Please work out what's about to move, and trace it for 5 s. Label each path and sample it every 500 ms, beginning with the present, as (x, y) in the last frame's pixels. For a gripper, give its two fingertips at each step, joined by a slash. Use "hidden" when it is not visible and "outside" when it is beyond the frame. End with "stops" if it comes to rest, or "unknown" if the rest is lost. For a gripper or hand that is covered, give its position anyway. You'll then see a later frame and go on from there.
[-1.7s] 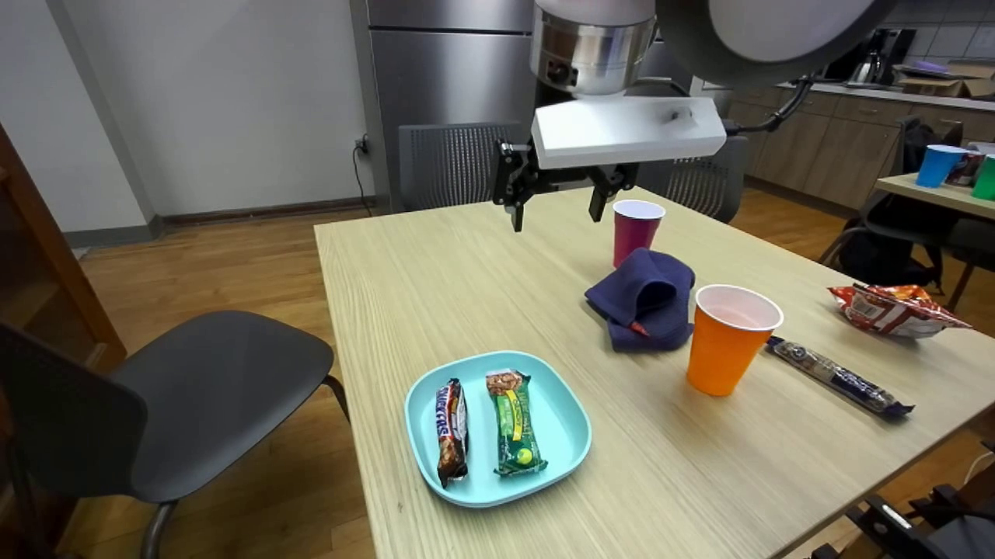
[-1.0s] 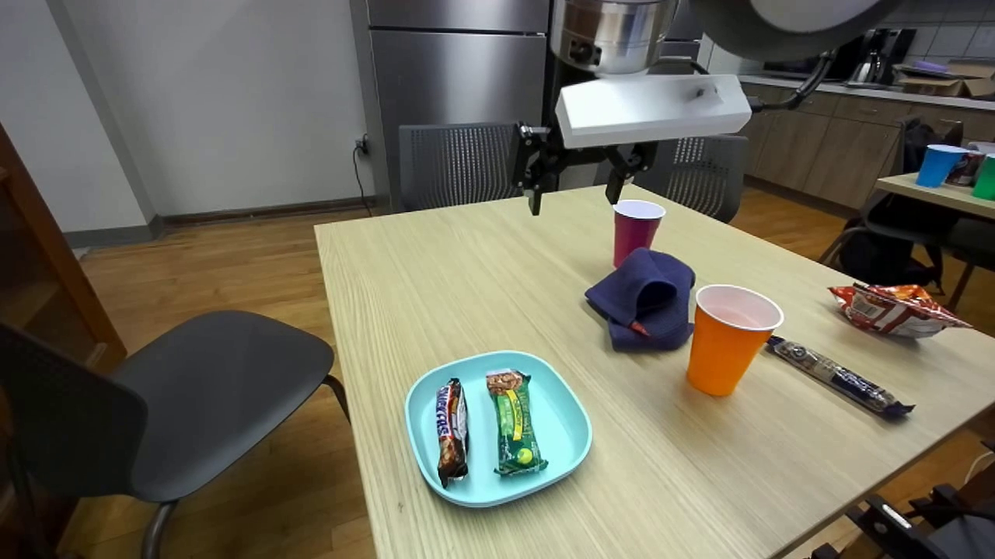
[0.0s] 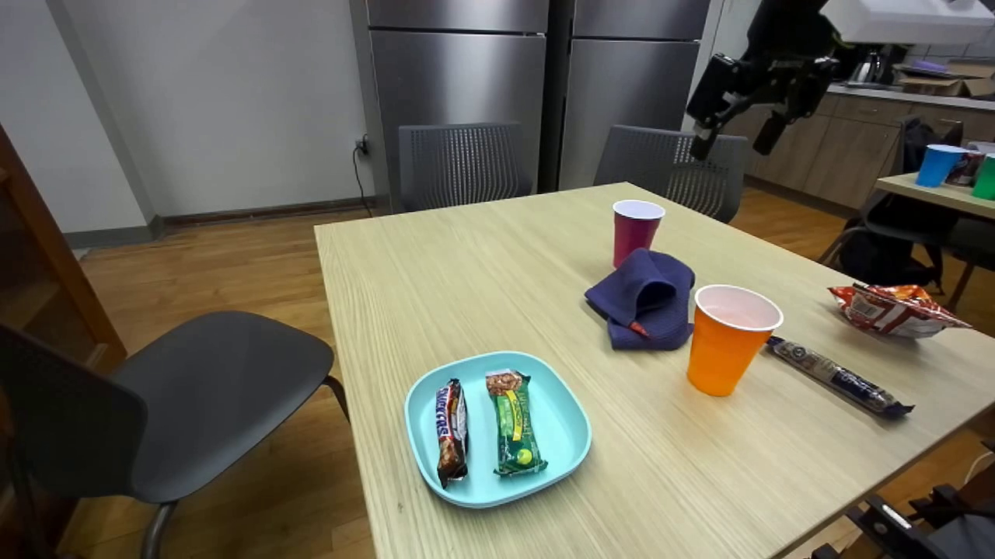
dark long snack bar: (838, 377) (838, 377) (838, 377) (838, 377) (838, 377) (838, 377) (838, 377) (838, 377) (836, 370) (822, 333) (814, 260)
gripper: (755, 150)/(699, 158) (823, 176)/(766, 181) (860, 219)/(802, 227) (874, 269)/(817, 279) (880, 299)/(826, 313) (886, 326)/(833, 343) (869, 346)/(818, 365) (858, 358)/(812, 378) (836, 368)/(816, 377) (819, 333)/(808, 337) (815, 262)/(804, 263)

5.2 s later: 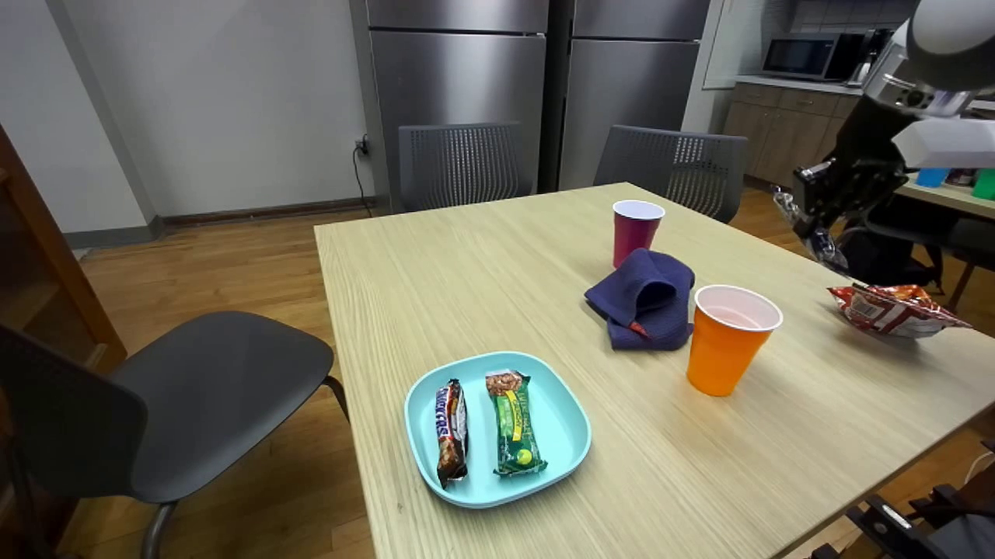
dark long snack bar: (810, 231) (789, 196) (748, 183) (693, 196) (639, 241) (584, 286) (552, 328) (552, 363) (552, 399) stops
gripper: (813, 234)/(801, 235) (791, 196)/(780, 197) (746, 182)/(736, 184) (687, 193)/(678, 196) (633, 231)/(622, 235) (576, 284)/(564, 288) (544, 332)/(531, 336) (535, 363)/(522, 368) (551, 391)/(538, 396) (555, 391)/(542, 396) (548, 398)/(535, 402)

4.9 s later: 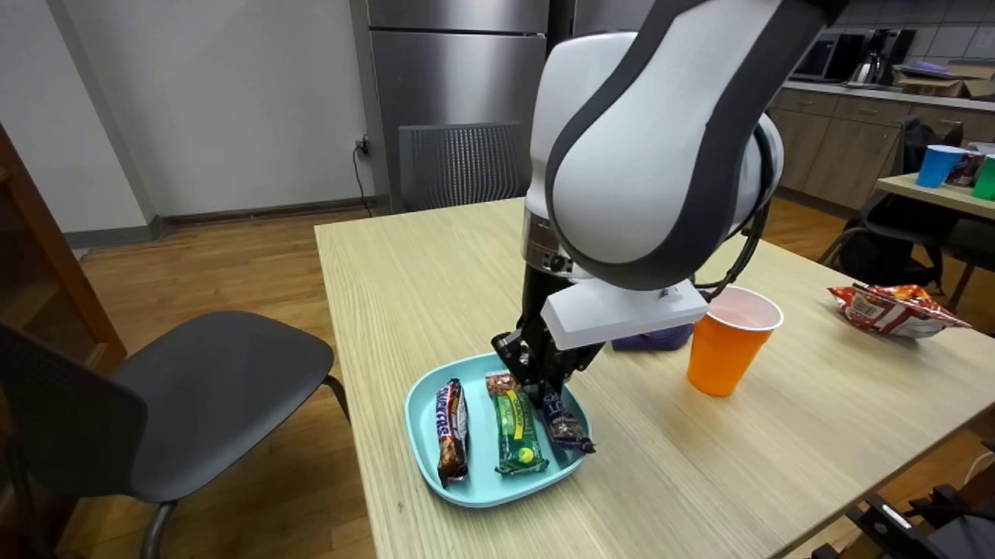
gripper: (550, 397)/(537, 401) (541, 398)/(527, 403) (554, 385)/(505, 402) (548, 338)/(481, 357) (580, 276)/(512, 283) (585, 273)/(517, 279) (603, 265)/(537, 269) (638, 253)/(576, 256) (654, 260)/(591, 260) (664, 271)/(601, 269) (669, 282)/(608, 278)

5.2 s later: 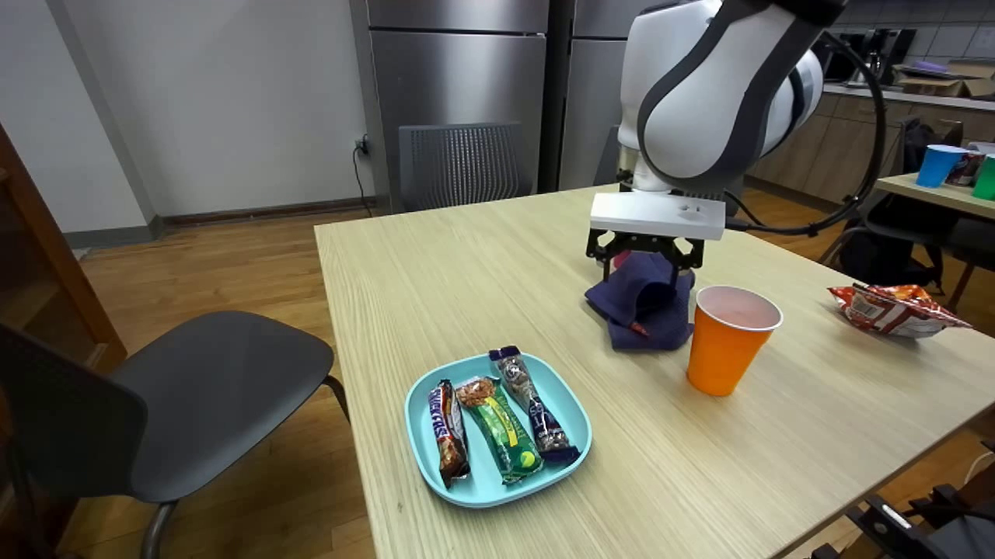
navy blue cloth: (641, 300) (641, 301) (641, 301) (639, 301) (637, 300) (635, 300) (625, 301) (611, 303) (596, 305) (580, 307) (559, 313)
gripper: (669, 284)/(608, 280) (665, 290)/(609, 285) (645, 293)/(625, 291) (626, 290)/(625, 290) (607, 289)/(605, 288) (590, 288)/(588, 287) (570, 289)/(568, 289) (548, 287)/(546, 287) (525, 285)/(523, 285) (510, 289)/(508, 289) (485, 300)/(483, 300)

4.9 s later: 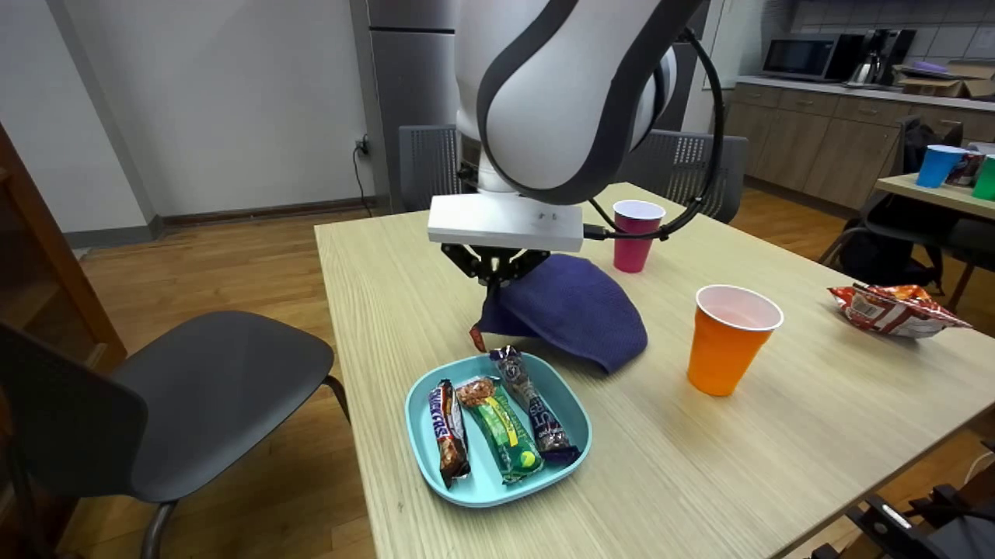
navy blue cloth: (566, 311) (540, 318) (524, 322) (518, 318) (514, 317) (512, 317) (507, 315) (498, 318) (490, 321) (485, 326) (484, 333)
gripper: (494, 296)/(491, 296) (465, 311)/(463, 311) (446, 316)/(443, 316) (444, 303)/(442, 303) (444, 298)/(442, 299) (447, 298)/(444, 299) (443, 283)/(441, 284) (428, 290)/(426, 290) (419, 304)/(416, 305) (411, 323)/(408, 324) (407, 344)/(404, 345)

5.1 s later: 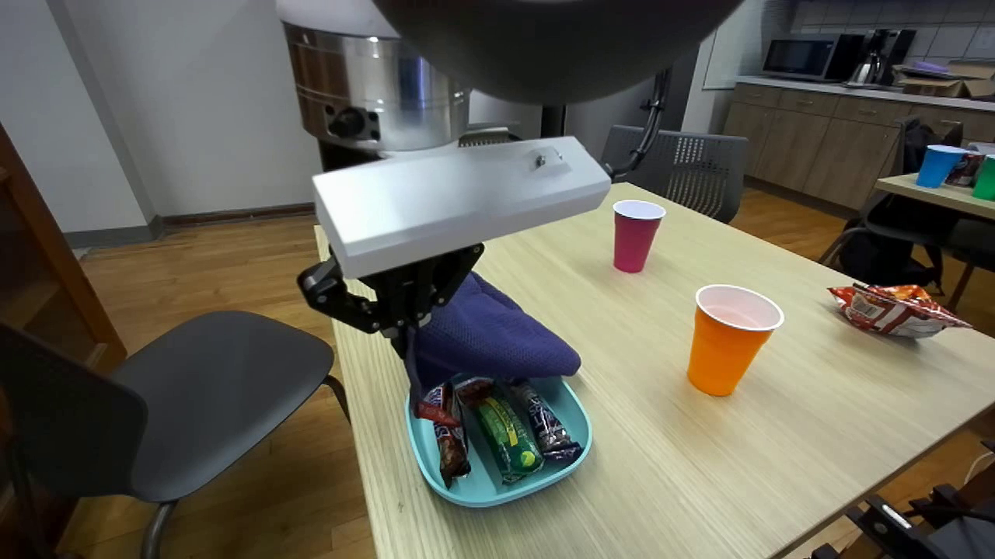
navy blue cloth: (483, 334) (476, 341) (479, 357) (484, 370) (489, 380) (498, 390) (499, 408) (501, 422) (501, 422) (495, 416) (486, 405)
gripper: (406, 346)/(403, 347) (395, 359)/(391, 360) (401, 377)/(398, 379) (468, 431)/(465, 434) (507, 430)/(504, 433) (574, 452)/(572, 455) (587, 501)/(585, 504) (555, 502)/(553, 504) (536, 496)/(533, 499) (508, 486)/(505, 488) (463, 468)/(460, 470)

